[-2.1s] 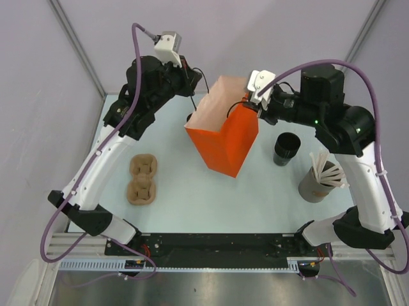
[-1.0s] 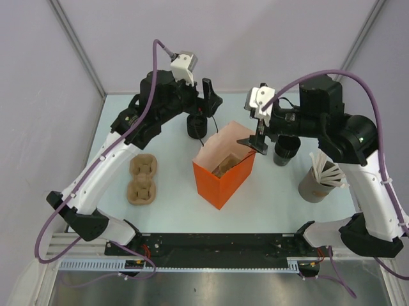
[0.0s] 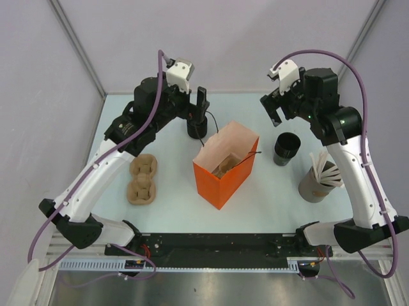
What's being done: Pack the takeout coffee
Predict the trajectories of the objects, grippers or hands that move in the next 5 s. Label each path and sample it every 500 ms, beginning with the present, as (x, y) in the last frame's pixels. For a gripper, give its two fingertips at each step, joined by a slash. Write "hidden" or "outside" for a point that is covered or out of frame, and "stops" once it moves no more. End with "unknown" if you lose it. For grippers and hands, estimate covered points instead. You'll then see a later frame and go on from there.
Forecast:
orange paper bag: (225, 164) (225, 164) (225, 164) (226, 163) (227, 162) (228, 160) (238, 142) (252, 125) (280, 107) (288, 104) (290, 104)
brown pulp cup carrier: (226, 170) (226, 170) (226, 170) (226, 169) (227, 167) (228, 165) (237, 148) (250, 131) (278, 113) hidden hidden
robot's left gripper: (184, 92)/(208, 102) (188, 103)/(209, 114) (193, 111)/(209, 122) (188, 109)/(208, 123) (178, 106)/(200, 119) (173, 104)/(196, 117) (172, 104)/(195, 116) (171, 104)/(194, 116) (171, 104)/(194, 116) (171, 104)/(195, 116) (168, 102)/(193, 115)
robot's right gripper: (268, 110)/(290, 92) (280, 125)/(304, 110) (255, 128)/(271, 111) (241, 131)/(250, 120) (242, 135)/(244, 133) (246, 124)/(246, 124) (256, 109)/(256, 109) (274, 94)/(274, 94) (309, 83)/(309, 83) (320, 85)/(321, 85) (316, 79)/(340, 73)

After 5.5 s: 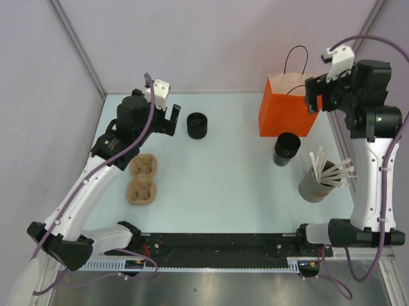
black coffee cup: (286, 149) (286, 149) (286, 149) (286, 149) (286, 149) (286, 149) (287, 148) (287, 146) (287, 141) (289, 125) (275, 129)
robot's left gripper: (150, 107)/(175, 117) (144, 111)/(169, 120) (143, 114)/(168, 123) stops
robot's right gripper: (306, 99)/(331, 89) (272, 138)/(283, 130) (273, 144)/(281, 138) (277, 147)/(284, 143) (278, 147)/(282, 145) (279, 147)/(279, 146) (279, 146)/(279, 146) (281, 144)/(281, 144) (280, 140)/(280, 140) (283, 128)/(283, 128) (273, 126)/(273, 126)

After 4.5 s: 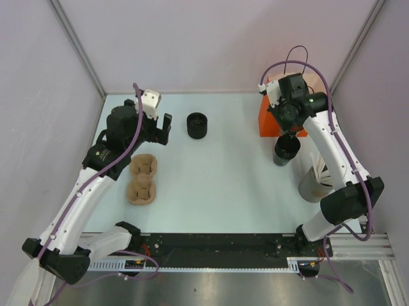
black coffee cup: (289, 123) (273, 130) (248, 146) (223, 161) (214, 171) stops
robot's left gripper: (145, 117)/(170, 126) (141, 115)/(166, 124) (120, 113)/(146, 117) (116, 126)/(141, 129) (116, 128)/(141, 131) (117, 129)/(142, 132) (118, 129)/(142, 132) (123, 129)/(147, 132) (150, 112)/(171, 119) (179, 113)/(196, 118) (185, 115)/(199, 119)
robot's right gripper: (284, 126)/(284, 126) (267, 128)/(267, 128) (234, 150)/(234, 150) (219, 166)/(219, 166) (211, 177)/(211, 177) (211, 179)/(211, 179) (211, 182)/(212, 176) (213, 164)/(218, 143) (245, 142)/(258, 121) (260, 146)/(273, 127) (260, 148)/(274, 129)

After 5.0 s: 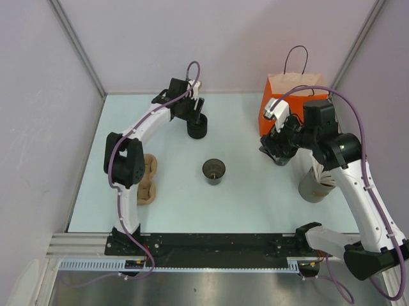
black cup lid: (197, 120) (197, 120) (197, 120) (197, 120) (197, 120) (197, 119) (197, 115) (197, 114) (196, 121) (195, 128) (202, 129)
robot's left gripper: (185, 115)/(199, 119) (186, 116)/(196, 120) (187, 116)/(195, 119) (187, 117)/(193, 119) (188, 117)/(191, 118) (189, 116)/(190, 116) (189, 114)/(190, 115) (190, 109)/(191, 109) (189, 123)/(189, 124) (191, 128)/(191, 129) (189, 125)/(194, 126)
robot's right gripper: (260, 148)/(274, 129) (261, 148)/(274, 129) (261, 149)/(274, 130) (261, 149)/(274, 130) (261, 149)/(274, 130) (261, 149)/(274, 130) (257, 144)/(270, 125) (233, 155)/(240, 130) (209, 152)/(210, 129) (197, 144)/(198, 128) (197, 137)/(197, 133)

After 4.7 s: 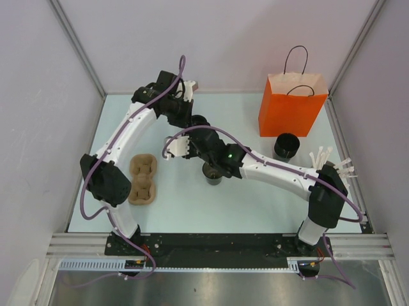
black cup lid: (195, 129) (206, 128) (217, 127) (225, 126) (224, 125) (224, 125) (225, 125) (223, 131) (218, 139) (214, 145) (213, 147)
robot's left gripper: (191, 129)/(192, 129) (187, 123)/(196, 125) (180, 106)/(193, 112) (199, 108)/(202, 122) (210, 123)/(211, 137) (220, 128)/(219, 138) (220, 130)/(220, 133) (219, 134)/(219, 136) (210, 145)/(212, 147) (206, 152)/(208, 154) (207, 154)/(208, 155)
robot's right gripper: (197, 138)/(198, 129) (199, 141)/(199, 137) (221, 118)/(222, 113) (225, 130)/(225, 127) (225, 126)/(225, 124) (227, 124)/(226, 122) (228, 125)/(227, 123) (257, 109)/(259, 99) (239, 127)/(248, 103) (229, 166)/(226, 149) (223, 166)/(220, 153)

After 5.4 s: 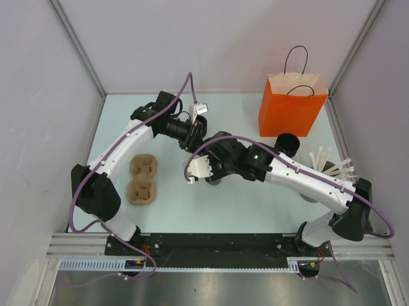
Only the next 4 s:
black cup lid: (213, 147) (213, 147) (213, 147) hidden hidden (212, 156) (212, 163) (212, 165) (213, 167)
robot's left gripper: (207, 154)/(209, 156) (206, 155)/(208, 156) (205, 153)/(206, 154) (202, 150)/(206, 154) (177, 129)/(185, 134) (158, 120)/(170, 129) (148, 117)/(164, 128) (148, 120)/(164, 130) (149, 121)/(165, 131)
robot's right gripper: (219, 166)/(216, 155) (218, 159)/(217, 155) (216, 158)/(215, 156) (219, 164)/(218, 162) (221, 169)/(221, 168) (210, 165)/(210, 164) (210, 169)/(210, 168) (212, 170)/(212, 169) (211, 173)/(211, 172)

